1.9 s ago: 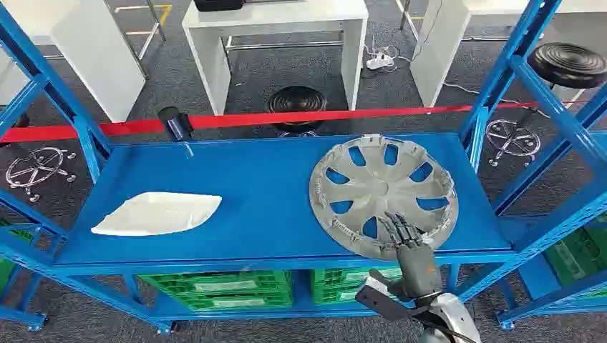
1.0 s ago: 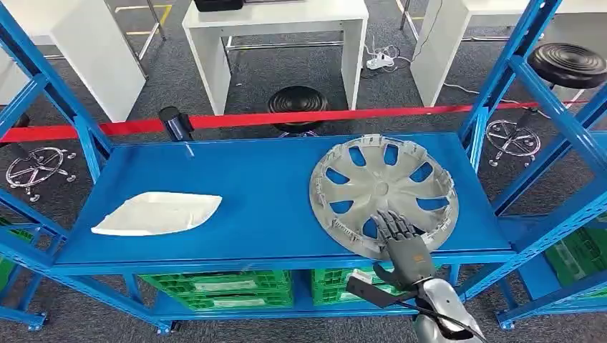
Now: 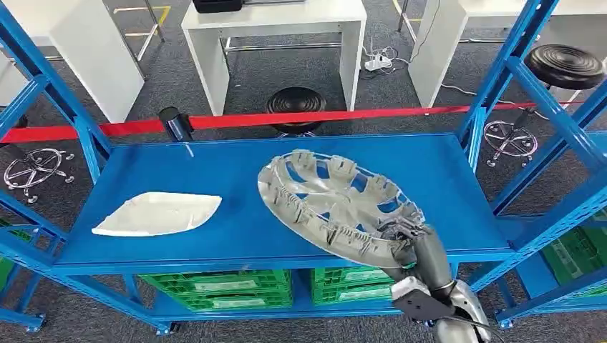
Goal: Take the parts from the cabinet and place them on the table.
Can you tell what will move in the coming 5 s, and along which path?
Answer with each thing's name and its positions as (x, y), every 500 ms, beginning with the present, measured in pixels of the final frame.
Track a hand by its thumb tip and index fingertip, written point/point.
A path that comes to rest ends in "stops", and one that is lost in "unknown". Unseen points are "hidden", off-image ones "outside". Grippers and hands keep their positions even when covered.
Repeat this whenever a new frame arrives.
grey plastic hubcap: (341, 209) (330, 217) (310, 242) (291, 266) (287, 258) (288, 257) (288, 264) (288, 263) (294, 250) (294, 252) (294, 257)
right robot hand: (380, 260)/(379, 226) (399, 256)/(405, 226) (396, 276)/(396, 238) (388, 288)/(378, 246) (384, 282)/(375, 239) (387, 280)/(376, 237) (394, 283)/(378, 238) (392, 277)/(377, 235) (381, 275)/(379, 239) (379, 280)/(378, 245) (379, 285)/(376, 249)

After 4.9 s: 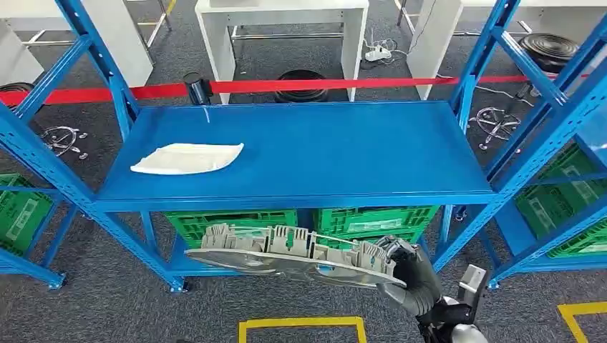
grey plastic hubcap: (295, 257) (290, 258) (295, 257) (294, 260) (298, 257) (295, 254) (300, 239) (295, 237) (292, 237) (287, 237) (282, 236)
right robot hand: (379, 285)/(377, 249) (377, 284)/(372, 249) (380, 286)/(377, 250) (377, 290)/(374, 253) (382, 289)/(380, 251) (382, 282)/(377, 246) (382, 271)/(384, 236) (377, 269)/(378, 233) (376, 267)/(375, 230) (371, 267)/(370, 231) (367, 267)/(366, 230)

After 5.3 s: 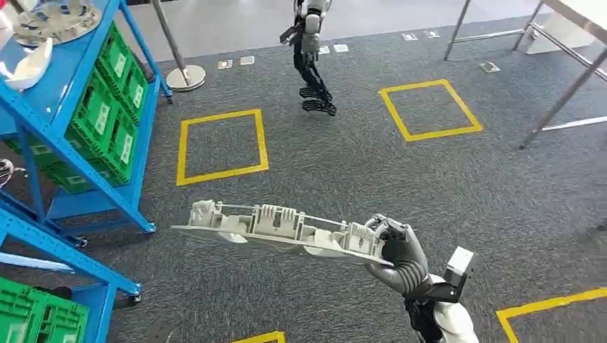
right robot hand: (366, 265)/(365, 227) (366, 266)/(365, 228) (365, 265)/(364, 228) (361, 264)/(362, 226) (367, 268)/(367, 230) (366, 266)/(366, 229) (363, 262)/(363, 226) (362, 259)/(361, 224) (359, 253)/(360, 221) stops

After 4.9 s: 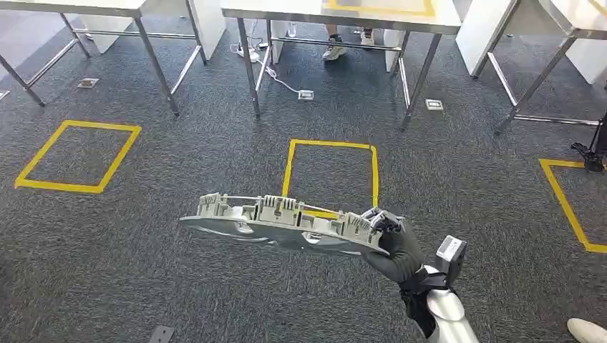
grey plastic hubcap: (284, 226) (283, 226) (285, 225) (287, 224) (281, 235) (270, 263) (257, 283) (243, 289) (249, 279) (258, 274) (267, 274)
right robot hand: (362, 253)/(362, 221) (362, 252)/(362, 219) (364, 251)/(363, 218) (366, 250)/(364, 216) (364, 256)/(359, 219) (362, 268)/(350, 230) (358, 274)/(340, 236) (350, 273)/(328, 234) (355, 271)/(335, 232) (361, 270)/(342, 230) (371, 271)/(351, 230)

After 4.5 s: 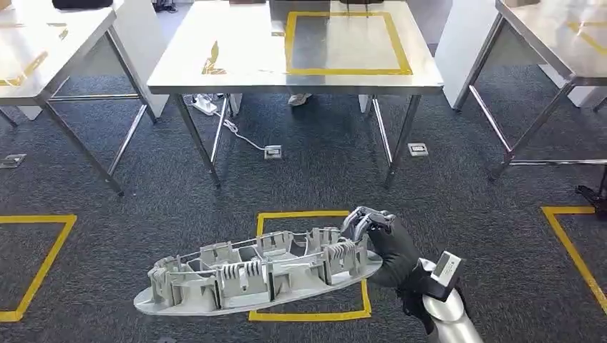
grey plastic hubcap: (258, 274) (267, 274) (277, 274) (288, 265) (300, 249) (312, 232) (323, 215) (338, 199) (367, 192) (396, 184) (415, 168)
right robot hand: (361, 270)/(342, 230) (371, 271)/(351, 230) (380, 272)/(361, 230) (395, 269)/(374, 224) (414, 264)/(390, 213) (425, 254)/(403, 201) (436, 243)/(417, 188) (442, 234)/(427, 179) (433, 232)/(424, 186) (424, 230)/(421, 193) (432, 212)/(431, 186)

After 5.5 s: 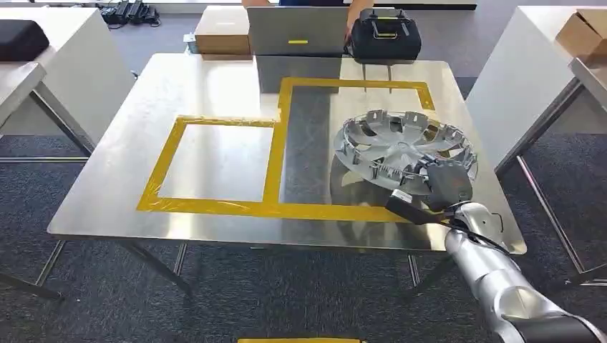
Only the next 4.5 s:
grey plastic hubcap: (405, 153) (393, 146) (379, 146) (374, 147) (370, 153) (368, 157) (369, 156) (373, 154) (346, 134) (361, 118)
right robot hand: (415, 193)/(415, 166) (397, 188)/(394, 156) (384, 188)/(377, 154) (376, 192)/(367, 146) (360, 199)/(358, 141) (327, 202)/(333, 137) (321, 217)/(326, 147) (339, 239)/(345, 167) (362, 234)/(349, 167) (372, 240)/(370, 188)

